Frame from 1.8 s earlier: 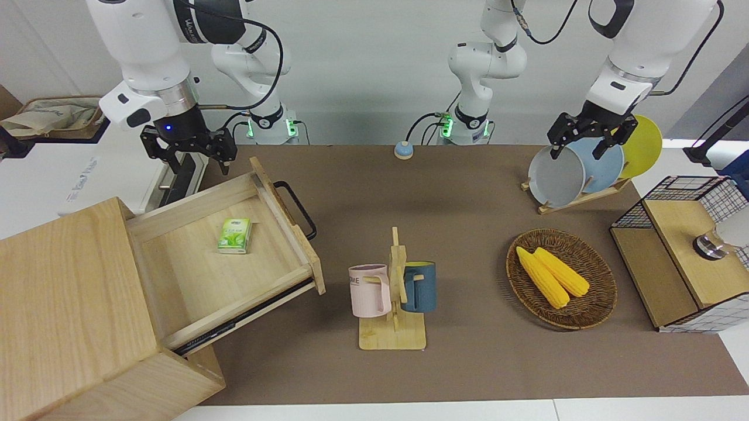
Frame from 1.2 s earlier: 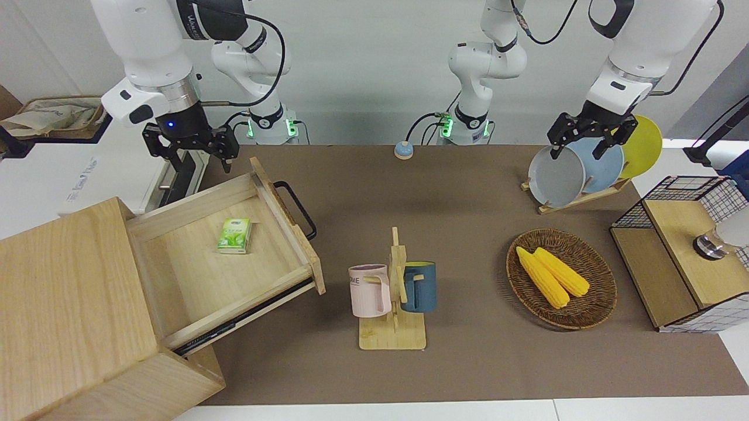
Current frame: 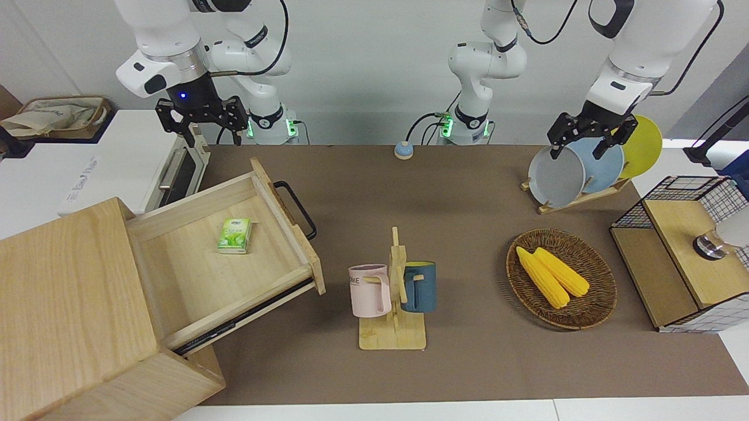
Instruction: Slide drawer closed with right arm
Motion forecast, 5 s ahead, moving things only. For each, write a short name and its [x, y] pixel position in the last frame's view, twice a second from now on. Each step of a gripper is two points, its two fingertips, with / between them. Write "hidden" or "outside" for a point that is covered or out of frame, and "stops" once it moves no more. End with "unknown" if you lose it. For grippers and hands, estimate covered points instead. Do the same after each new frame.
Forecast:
wooden drawer with black handle: [222, 256] [222, 256] [222, 256] [222, 256] [222, 256] [222, 256] [222, 256] [222, 256] [222, 256] [211, 261] [193, 270]
small green box: [234, 235] [234, 235] [234, 235] [234, 235] [234, 235] [234, 235] [234, 235] [234, 235] [234, 235] [223, 240] [204, 248]
robot's right gripper: [194, 144]/[237, 142] [208, 148]/[227, 147] [218, 148]/[219, 148] [251, 143]/[251, 143] [292, 147]/[292, 147] [319, 161]/[319, 161] [335, 183]/[335, 183] [334, 201]/[334, 201] [330, 217]/[330, 217] [319, 230]/[320, 230] [302, 239]/[302, 239]

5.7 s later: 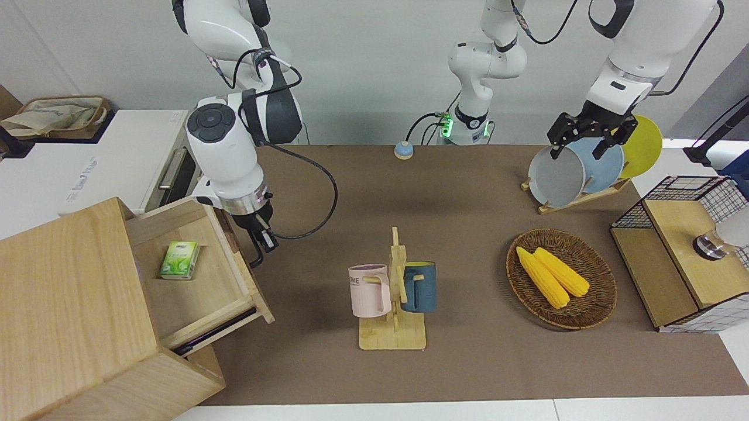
wooden drawer with black handle: [169, 282] [144, 294] [127, 302] [108, 311] [98, 317] stops
small green box: [179, 260] [155, 272] [140, 278] hidden hidden hidden hidden hidden hidden hidden hidden
robot's right gripper: [269, 248]/[269, 248] [245, 254]/[245, 254] [228, 256]/[228, 256] [209, 261]/[209, 261] [194, 265]/[194, 265] [192, 265]/[192, 265] [192, 265]/[192, 265] [206, 264]/[207, 264] [238, 243]/[238, 243] [233, 199]/[233, 199] [204, 183]/[205, 183]

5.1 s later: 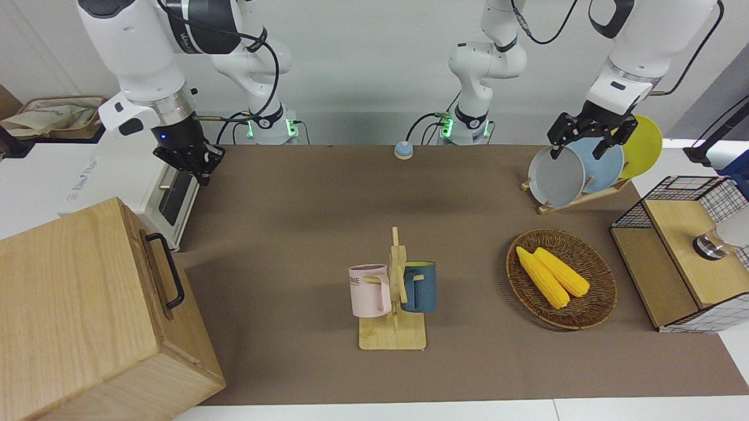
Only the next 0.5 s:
robot's right gripper: [205, 182]/[205, 182] [205, 178]/[221, 179]

